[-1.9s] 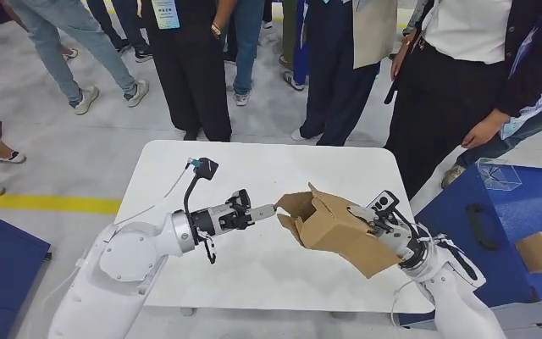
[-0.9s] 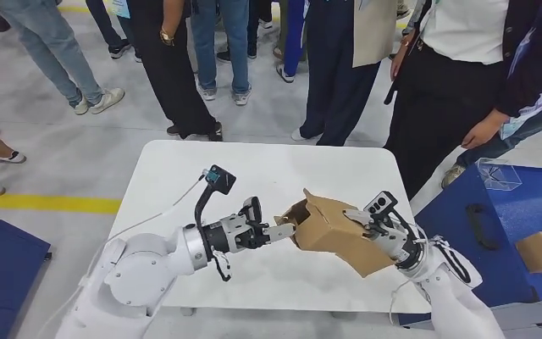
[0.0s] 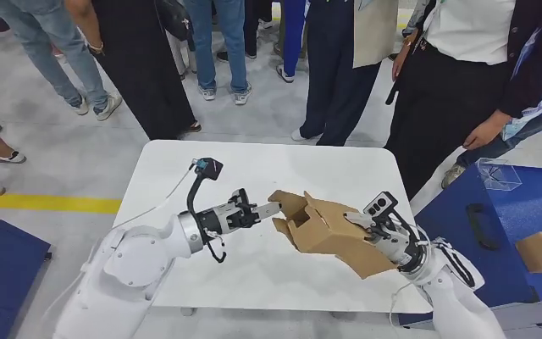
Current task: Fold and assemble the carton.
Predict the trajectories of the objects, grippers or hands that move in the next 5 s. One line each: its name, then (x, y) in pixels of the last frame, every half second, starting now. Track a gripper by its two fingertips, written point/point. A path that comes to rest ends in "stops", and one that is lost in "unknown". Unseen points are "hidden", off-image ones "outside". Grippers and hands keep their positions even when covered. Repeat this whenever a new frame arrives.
brown cardboard carton: (335, 231) (333, 228) (335, 229) (335, 227) (336, 229) (336, 217) (331, 224) (330, 222) (330, 224) (330, 227) (330, 230)
robot's left gripper: (251, 198)/(281, 206) (263, 212)/(296, 231) (269, 210)/(306, 224) (264, 209)/(302, 229) (270, 211)/(310, 227) (245, 206)/(280, 219) (253, 205)/(288, 219) (258, 210)/(295, 221) (250, 199)/(286, 215) (257, 204)/(297, 214) (259, 196)/(296, 211)
robot's right gripper: (343, 214)/(342, 214) (338, 213)/(338, 214) (344, 212)/(343, 212) (340, 209)/(339, 210) (341, 210)/(340, 211) (347, 194)/(347, 194) (338, 205)/(337, 205) (335, 208)/(334, 208) (331, 210)/(331, 210) (332, 216)/(332, 217) (333, 211)/(332, 211)

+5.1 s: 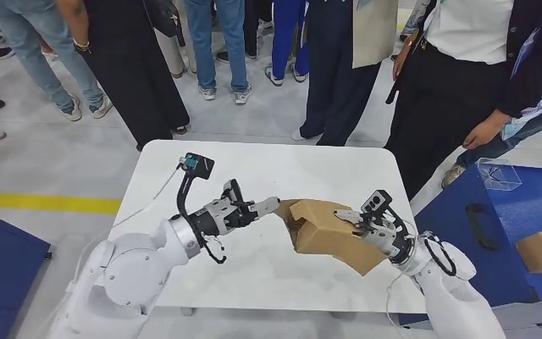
brown cardboard carton: (330, 231) (333, 241) (336, 242) (341, 237) (344, 234) (346, 233) (346, 232) (343, 232) (340, 232) (342, 237) (344, 242)
robot's left gripper: (243, 188)/(280, 202) (230, 197)/(267, 206) (255, 206)/(291, 223) (254, 201)/(288, 215) (262, 212)/(296, 238) (269, 211)/(307, 232) (266, 204)/(304, 226) (265, 197)/(305, 217) (270, 199)/(310, 218) (260, 191)/(301, 216) (233, 190)/(271, 209)
robot's right gripper: (333, 211)/(332, 212) (334, 222)/(334, 223) (333, 219)/(333, 220) (335, 213)/(335, 214) (347, 194)/(346, 195) (345, 205)/(345, 206) (351, 198)/(351, 199) (347, 210)/(347, 211) (343, 210)/(343, 210) (343, 203)/(343, 204) (343, 218)/(342, 219)

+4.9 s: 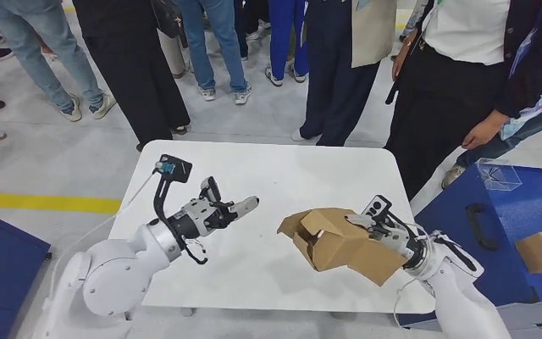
brown cardboard carton: (343, 242) (347, 245) (351, 247) (348, 244) (345, 241) (342, 225) (337, 203) (322, 227) (304, 227) (293, 228) (294, 229)
robot's left gripper: (221, 184)/(259, 201) (266, 206)/(302, 234) (277, 214)/(314, 244) (282, 216)/(321, 240) (269, 206)/(306, 227) (241, 194)/(272, 225) stops
robot's right gripper: (344, 216)/(343, 217) (344, 220)/(343, 220) (343, 218)/(342, 218) (339, 222)/(338, 223) (338, 214)/(338, 215) (338, 214)/(338, 215) (337, 175)/(337, 175) (331, 228)/(330, 228) (319, 238)/(317, 238) (318, 196)/(304, 200) (355, 150)/(355, 150)

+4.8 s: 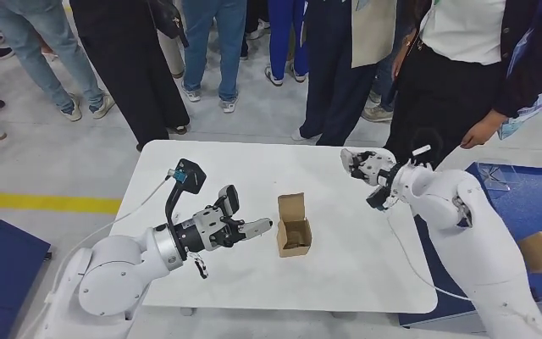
robot's left gripper: (241, 194)/(272, 225) (241, 194)/(272, 225) (241, 194)/(272, 225) (240, 214)/(281, 217) (240, 219)/(282, 226) (248, 221)/(289, 230) (250, 221)/(291, 229) (249, 223)/(290, 230) (230, 172)/(273, 171) (234, 175)/(276, 184) (247, 182)/(286, 193)
robot's right gripper: (341, 154)/(340, 155) (362, 154)/(361, 155) (381, 144)/(351, 172) (361, 170)/(359, 201) (335, 193)/(349, 216) (320, 222)/(351, 229) (306, 231)/(340, 232) (301, 234)/(337, 232) (313, 222)/(343, 222) (317, 268)/(347, 257) (307, 256)/(340, 249)

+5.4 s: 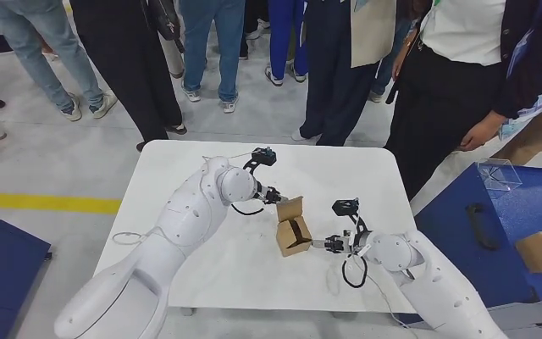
robot's left gripper: (253, 189)/(290, 202) (257, 193)/(294, 207) (263, 211)/(300, 227) (255, 207)/(293, 221) (259, 205)/(297, 218) (260, 208)/(298, 222) (259, 208)/(296, 223) (258, 210)/(295, 223) (259, 212)/(296, 226) stops
robot's right gripper: (311, 244)/(345, 239) (319, 232)/(352, 231) (324, 229)/(353, 228) (317, 253)/(347, 244) (308, 252)/(341, 243) (306, 239)/(340, 234) (316, 224)/(342, 223) (304, 230)/(335, 224) (301, 230)/(334, 223) (300, 230)/(333, 224) (300, 225)/(332, 222)

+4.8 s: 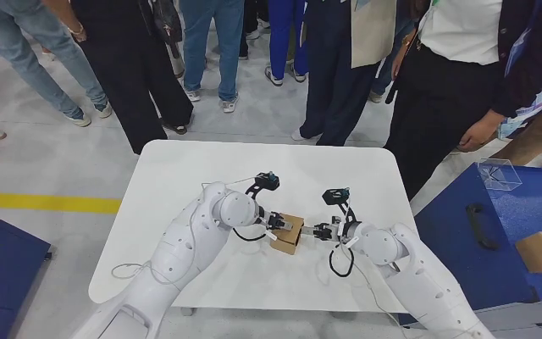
robot's left gripper: (258, 214)/(294, 227) (257, 214)/(293, 227) (257, 209)/(294, 222) (257, 198)/(294, 206) (259, 187)/(300, 201) (263, 212)/(304, 241) (265, 215)/(304, 242) (266, 218)/(303, 244) (272, 220)/(299, 239) (272, 220)/(297, 236) (261, 207)/(298, 240)
robot's right gripper: (300, 230)/(333, 224) (298, 227)/(330, 224) (296, 225)/(329, 223) (297, 228)/(329, 226) (316, 204)/(345, 213) (317, 209)/(344, 220) stops

